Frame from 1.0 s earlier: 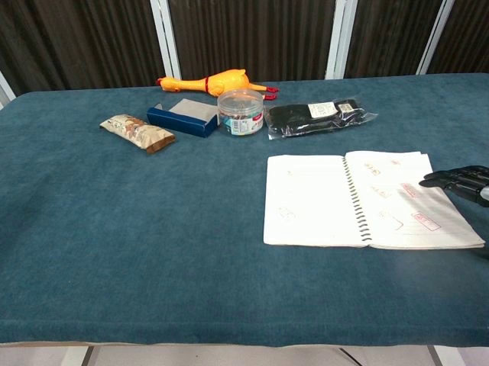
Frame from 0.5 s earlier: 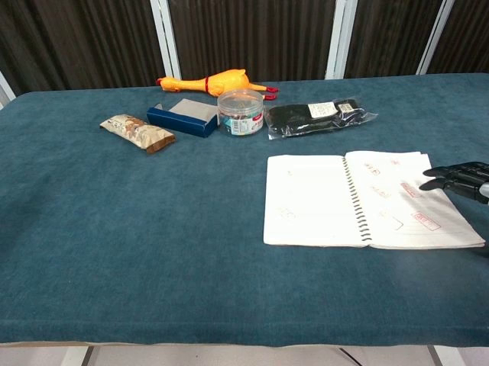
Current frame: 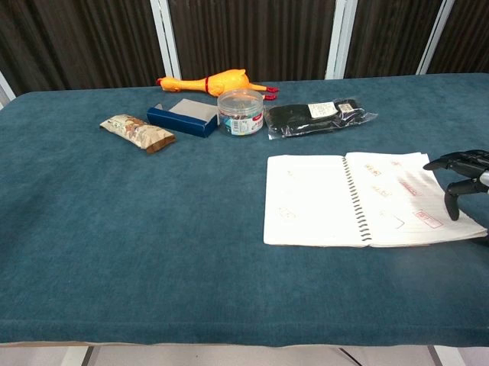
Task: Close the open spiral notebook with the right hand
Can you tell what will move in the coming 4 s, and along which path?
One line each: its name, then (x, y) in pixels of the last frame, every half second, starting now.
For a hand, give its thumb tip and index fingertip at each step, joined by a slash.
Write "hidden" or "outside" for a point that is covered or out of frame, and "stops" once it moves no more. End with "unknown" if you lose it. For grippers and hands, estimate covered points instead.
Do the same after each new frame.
spiral notebook: (365, 201) (358, 192) (344, 189) (329, 188) (315, 185) (306, 190) (303, 195) stops
right robot hand: (471, 239)/(455, 219) (457, 212)/(476, 201) (438, 199)/(456, 185) (406, 194)/(424, 178) (363, 189)/(381, 173) (318, 196)/(337, 181) (296, 205)/(313, 199) (349, 161)/(367, 158) outside

